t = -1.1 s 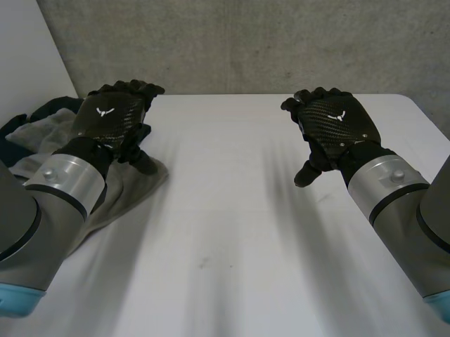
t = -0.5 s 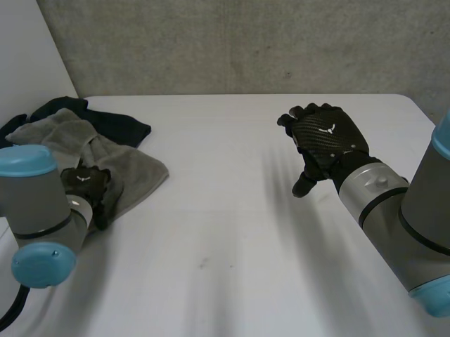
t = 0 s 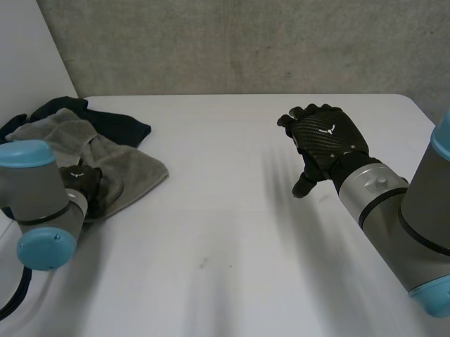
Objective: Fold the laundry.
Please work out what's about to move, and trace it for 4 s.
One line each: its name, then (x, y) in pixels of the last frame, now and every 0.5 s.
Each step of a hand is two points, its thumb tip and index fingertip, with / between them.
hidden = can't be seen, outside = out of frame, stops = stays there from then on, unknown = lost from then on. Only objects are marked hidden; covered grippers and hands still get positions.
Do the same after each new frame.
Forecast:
grey towel: (86, 168) (95, 160) (110, 164) (115, 170) (116, 169) (189, 195) (262, 221) stops
left robot hand: (96, 213)/(101, 186) (154, 175)/(160, 154) (189, 173)/(200, 127) (153, 177)/(170, 124) (132, 165)/(148, 134) (197, 191)/(220, 148) (244, 216)/(276, 160) (207, 206)/(230, 168) (169, 196)/(184, 177)
right robot hand: (297, 194)/(279, 123) (330, 161)/(319, 87) (354, 141)/(345, 67) (348, 156)/(338, 87) (347, 166)/(335, 100) (359, 155)/(349, 88) (349, 158)/(339, 97) (295, 195)/(284, 153) (241, 232)/(229, 209)

